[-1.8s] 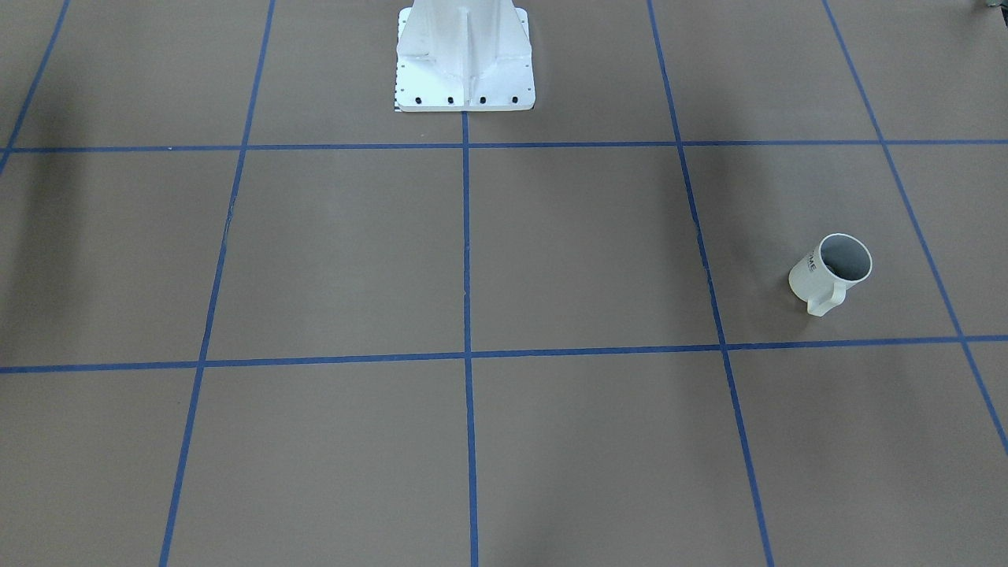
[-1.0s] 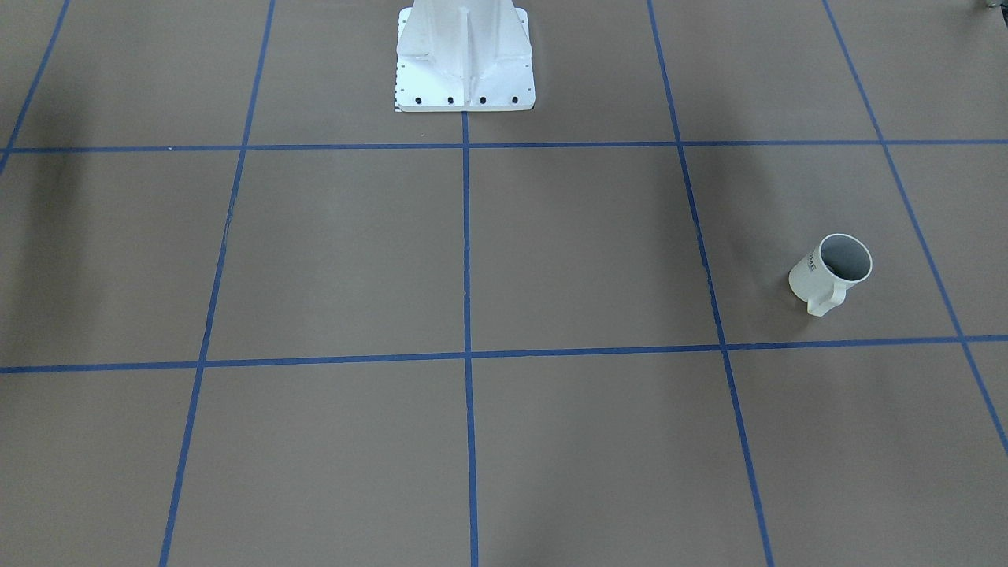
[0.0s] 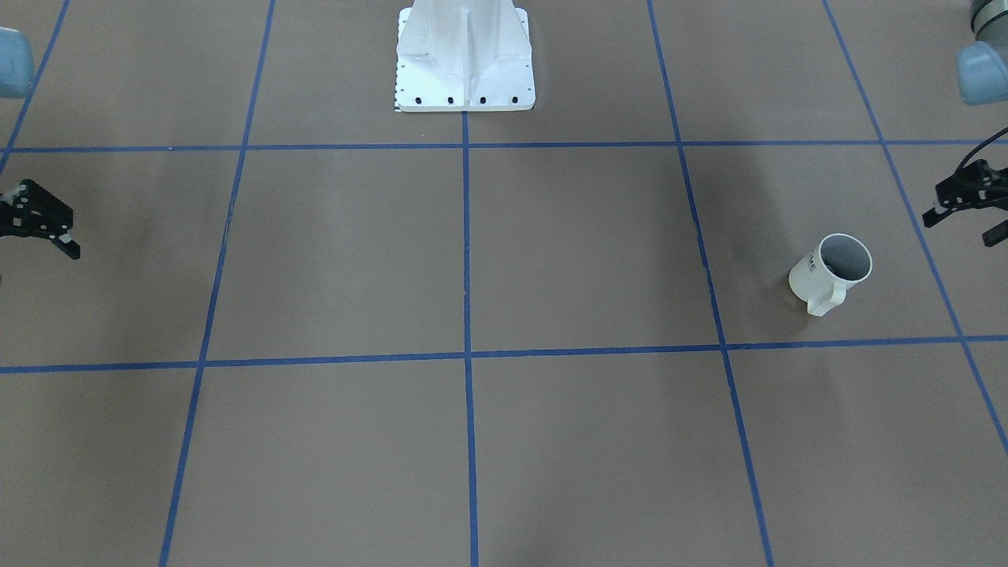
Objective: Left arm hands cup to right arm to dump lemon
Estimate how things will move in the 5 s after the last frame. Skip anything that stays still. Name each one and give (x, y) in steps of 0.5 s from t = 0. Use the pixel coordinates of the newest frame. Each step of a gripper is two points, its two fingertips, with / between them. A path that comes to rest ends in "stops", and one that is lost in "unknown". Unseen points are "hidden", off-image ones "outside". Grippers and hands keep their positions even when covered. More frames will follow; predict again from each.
white mug: (828, 274) (828, 274) (828, 274) (826, 269) (822, 263) (790, 295) (703, 307) (626, 298) (554, 284) (501, 266) (470, 245)
lemon slices: hidden hidden hidden hidden hidden hidden hidden hidden (513, 274) (497, 262) (467, 240)
robot's left gripper: (989, 242)/(933, 222) (914, 260)/(858, 252) (889, 261)/(837, 255) (859, 262)/(853, 262) (854, 255)/(852, 255) (830, 278)/(828, 278) (737, 284)/(735, 285) (605, 273)/(603, 274) (564, 259)/(562, 260) (532, 240)/(530, 241) (501, 220)/(499, 220)
robot's right gripper: (74, 254)/(0, 281) (107, 254)/(36, 281) (108, 254)/(37, 281) (108, 254)/(37, 281) (128, 260)/(57, 293) (212, 282)/(141, 325) (352, 293)/(282, 333) (442, 252)/(379, 284) (473, 225)/(413, 254) (479, 218)/(418, 245) (478, 219)/(417, 245)

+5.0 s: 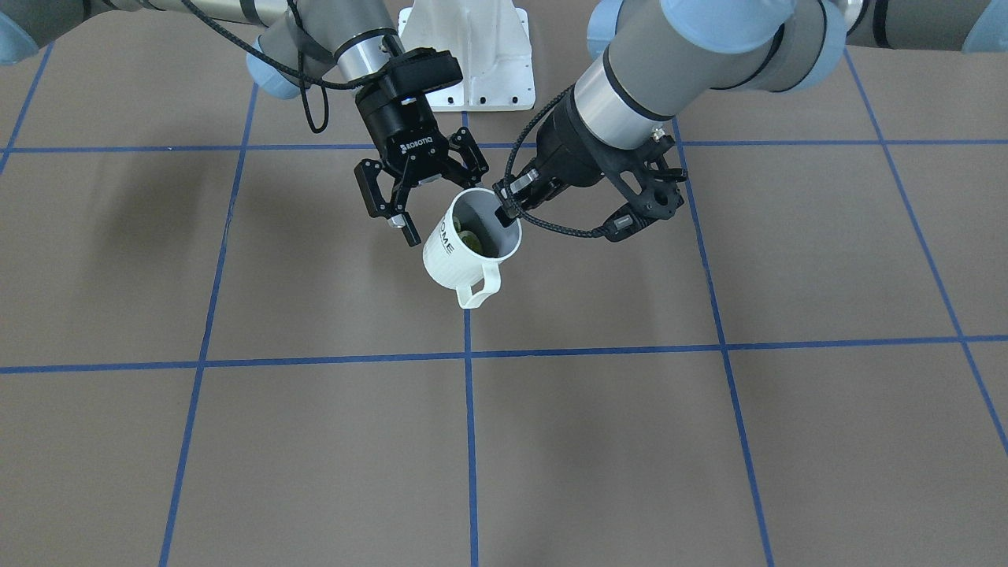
white mug: (471, 246) (464, 236) (457, 226) (454, 220) (454, 218) (455, 216) (452, 217) (447, 220) (391, 239) (305, 269) (221, 293)
lemon slices: (468, 241) (461, 231) (454, 221) (451, 215) (451, 213) (452, 212) (449, 213) (443, 216) (389, 235) (307, 264) (232, 290)
robot's left gripper: (503, 221)/(501, 222) (489, 205)/(487, 206) (483, 198)/(481, 198) (481, 196)/(479, 197) (479, 195)/(477, 196) (476, 194)/(473, 195) (517, 187)/(469, 200) (616, 223)/(560, 238) (723, 267)/(669, 273) (867, 299)/(807, 291) (985, 281)/(921, 266)
robot's right gripper: (478, 218)/(418, 245) (476, 221)/(414, 246) (472, 223)/(410, 248) (471, 224)/(409, 248) (472, 223)/(411, 247) (472, 224)/(420, 244) (469, 225)/(418, 245) (466, 225)/(414, 246) (442, 244)/(383, 265) (381, 280)/(317, 303) (268, 287)/(194, 312)

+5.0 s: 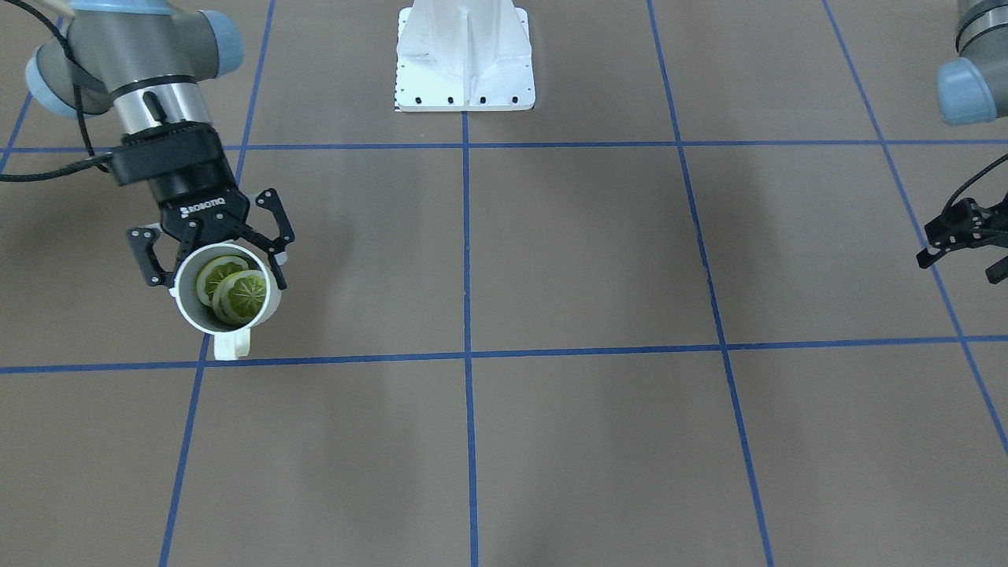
white mug: (227, 296) (157, 258) (86, 220) (16, 182) hidden hidden hidden hidden hidden hidden hidden
robot's right gripper: (279, 290)/(206, 316) (165, 222)/(84, 246) (71, 179)/outside outside outside outside outside outside outside outside outside

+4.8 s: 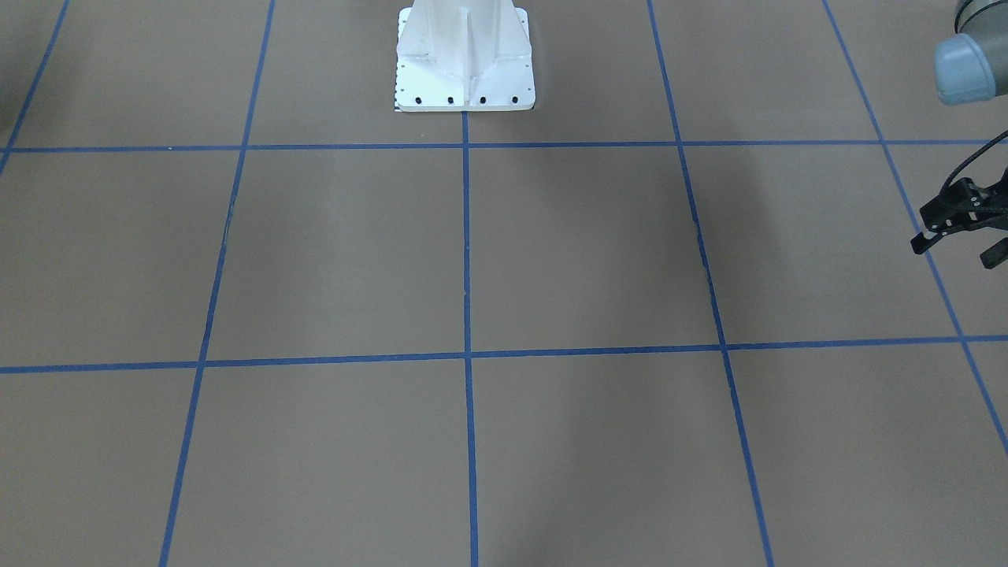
white mug: hidden hidden hidden hidden hidden hidden hidden hidden (228, 379) (309, 371) (390, 363)
robot's left gripper: (980, 266)/(915, 252) (980, 266)/(915, 251) (979, 265)/(914, 251) (978, 267)/(913, 253) (975, 268)/(911, 254) (973, 268)/(910, 255) (955, 271)/(893, 261) (880, 283)/(820, 279) (769, 303)/(710, 311) (661, 346)/(597, 367) (613, 358)/(546, 387)
robot's right gripper: outside outside outside outside outside outside outside (134, 336)/(61, 380) (285, 366)/(215, 406) (371, 393)/(304, 429) (432, 369)/(371, 397)

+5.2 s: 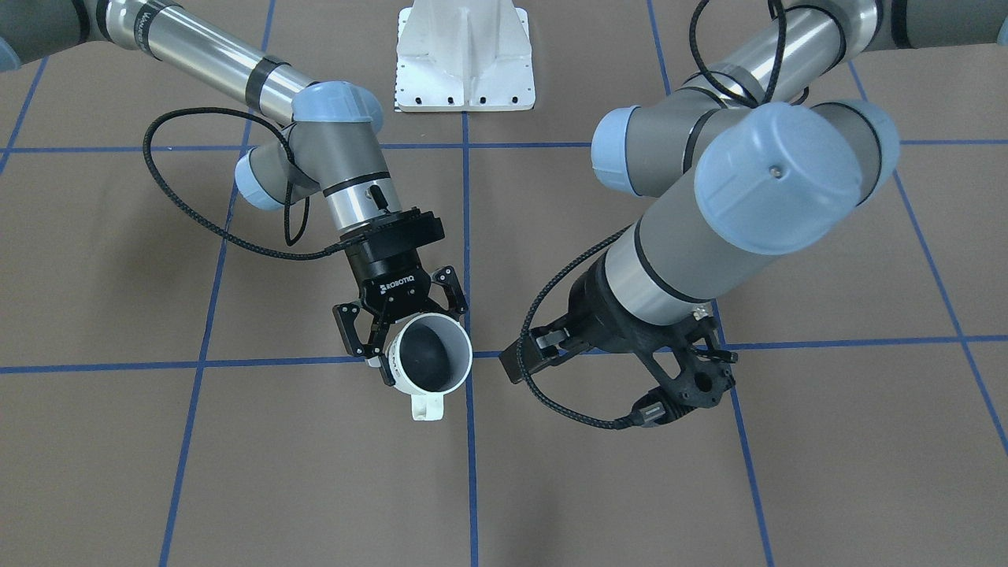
white mug: (428, 359) (436, 355) (440, 352) (442, 350) (444, 348) (444, 348) (444, 348) (452, 354) (463, 363) (508, 380) (582, 377)
robot's left gripper: (581, 348)/(514, 375) (529, 322)/(464, 347) (507, 321)/(457, 337) (491, 322)/(460, 331) (485, 323)/(465, 329) (478, 327)/(475, 328) (479, 328)/(477, 329) (482, 331)/(480, 332) (504, 346)/(501, 347) (557, 369)/(554, 370) (613, 366)/(611, 367)
robot's right gripper: (451, 359)/(392, 385) (460, 355)/(403, 379) (464, 351)/(407, 375) (465, 350)/(408, 375) (465, 350)/(407, 374) (462, 344)/(402, 365) (466, 321)/(402, 340) (465, 278)/(402, 296) (469, 245)/(402, 265) (436, 283)/(367, 310) (338, 330)/(265, 364)

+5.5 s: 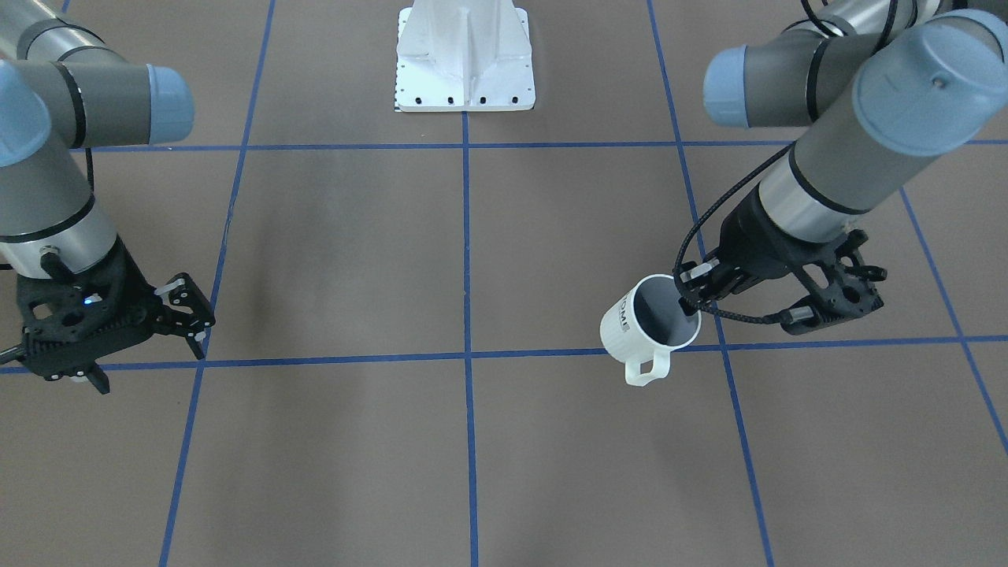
white mug: (649, 326) (708, 304) (768, 283) (818, 265) stops
robot's left gripper: (678, 316)/(675, 317) (783, 245)/(780, 245) (842, 236)/(840, 236) (850, 262)/(848, 262) (852, 270)/(841, 268) (920, 260)/(863, 251) outside/(999, 210) outside outside stops
robot's right gripper: (201, 353)/(116, 384) (105, 355)/(12, 388) (7, 333)/outside outside outside outside outside outside outside stops

